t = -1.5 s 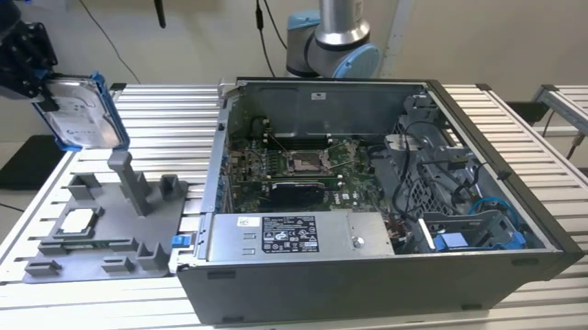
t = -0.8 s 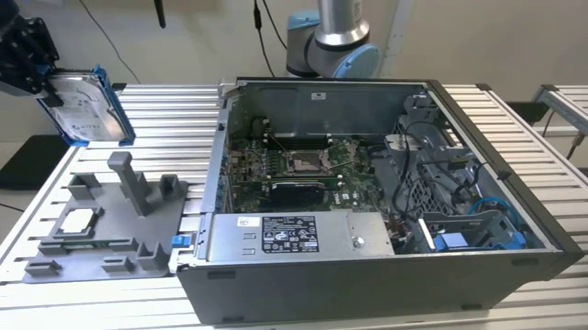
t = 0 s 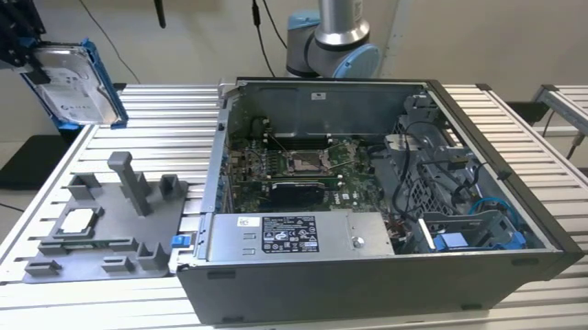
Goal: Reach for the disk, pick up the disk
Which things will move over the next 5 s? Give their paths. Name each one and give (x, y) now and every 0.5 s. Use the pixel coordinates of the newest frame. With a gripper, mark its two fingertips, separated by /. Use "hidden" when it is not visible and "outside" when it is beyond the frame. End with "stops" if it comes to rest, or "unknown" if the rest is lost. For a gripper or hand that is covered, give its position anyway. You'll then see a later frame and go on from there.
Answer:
hard disk in blue caddy: (73, 85) (67, 71) (60, 58) (54, 45) (49, 33) (52, 31) (56, 30) (61, 29) (66, 29) (78, 28) (95, 28)
gripper: (55, 89)/(55, 89) (47, 75)/(47, 75) (38, 60)/(38, 60) (30, 44)/(30, 44) (21, 29)/(21, 29) (18, 24)/(18, 24) (19, 24)/(19, 24) (27, 24)/(27, 24) (42, 24)/(42, 24) (58, 24)/(58, 24) (75, 24)/(75, 24)

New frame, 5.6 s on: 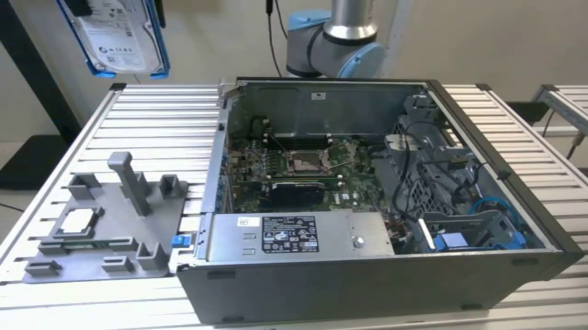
hard disk in blue caddy: (115, 28) (132, 28) (148, 28) (164, 28) (182, 28) (198, 28) (213, 28) (231, 30) (247, 31) (261, 31) (275, 32)
gripper: (97, 24)/(97, 24) (115, 24)/(115, 24) (132, 24)/(132, 24) (150, 24)/(150, 24) (167, 24)/(167, 24) (184, 23)/(184, 23) (200, 23)/(200, 23) (217, 23)/(217, 23) (233, 23)/(233, 23) (248, 23)/(248, 23) (260, 24)/(260, 24)

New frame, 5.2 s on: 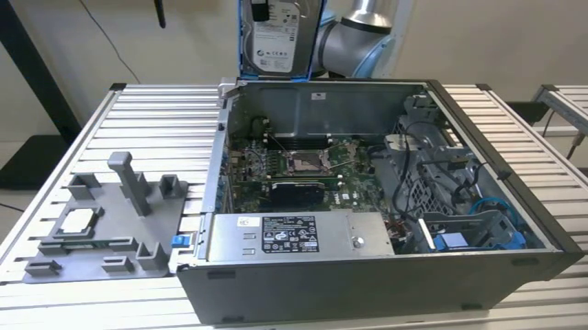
hard disk in blue caddy: (280, 32) (288, 36) (296, 40) (304, 44) (318, 47) (330, 48) (341, 49) (352, 49) (360, 49) (374, 49) (386, 49)
gripper: (264, 25)/(264, 25) (273, 29)/(273, 29) (282, 34)/(282, 34) (290, 36)/(290, 36) (302, 39)/(302, 39) (312, 40)/(312, 40) (325, 40)/(325, 40) (336, 41)/(336, 41) (342, 41)/(342, 41) (357, 41)/(357, 41) (371, 41)/(371, 41)

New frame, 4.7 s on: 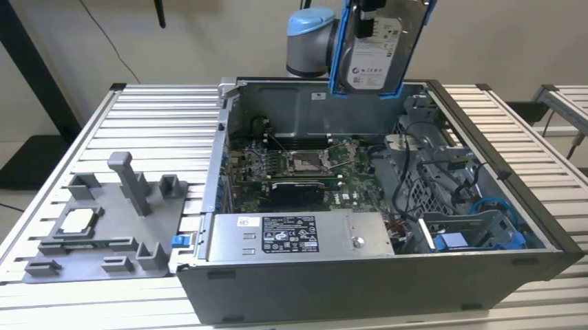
hard disk in blue caddy: (379, 49) (391, 49) (402, 49) (412, 49) (418, 50) (424, 51) (427, 52) (430, 53) (434, 53) (437, 54) (441, 55)
gripper: (363, 41)/(363, 41) (375, 41)/(375, 41) (386, 40)/(386, 40) (394, 40)/(394, 40) (401, 41)/(401, 41) (405, 43)/(405, 43) (412, 45)/(412, 45) (417, 46)/(417, 46) (417, 46)/(417, 46) (420, 47)/(420, 47) (423, 48)/(423, 48)

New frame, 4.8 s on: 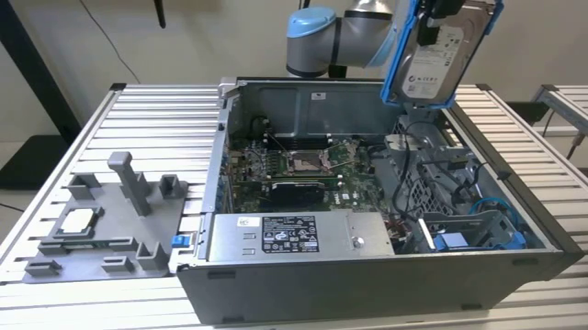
hard disk in blue caddy: (439, 54) (443, 56) (448, 60) (455, 65) (462, 72) (472, 79) (482, 87) (491, 96) (501, 105) (509, 114) (515, 123)
gripper: (422, 47)/(422, 47) (426, 49)/(426, 49) (431, 53)/(431, 53) (436, 59)/(436, 59) (444, 66)/(444, 66) (451, 74)/(451, 74) (460, 82)/(460, 82) (469, 91)/(469, 91) (479, 101)/(479, 101) (489, 111)/(489, 111) (497, 122)/(497, 122)

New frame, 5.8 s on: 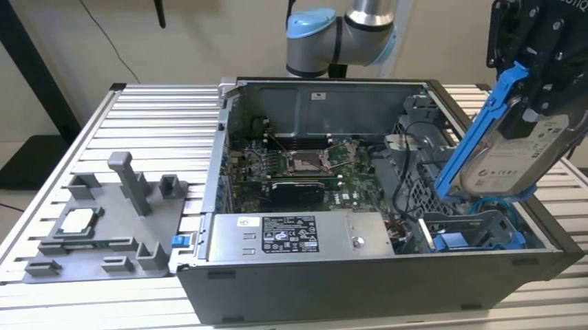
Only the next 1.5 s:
hard disk in blue caddy: (524, 137) (520, 145) (518, 150) (517, 157)
gripper: (501, 136)/(501, 136) (497, 143)/(497, 143) (493, 149)/(493, 149) (495, 154)/(495, 154)

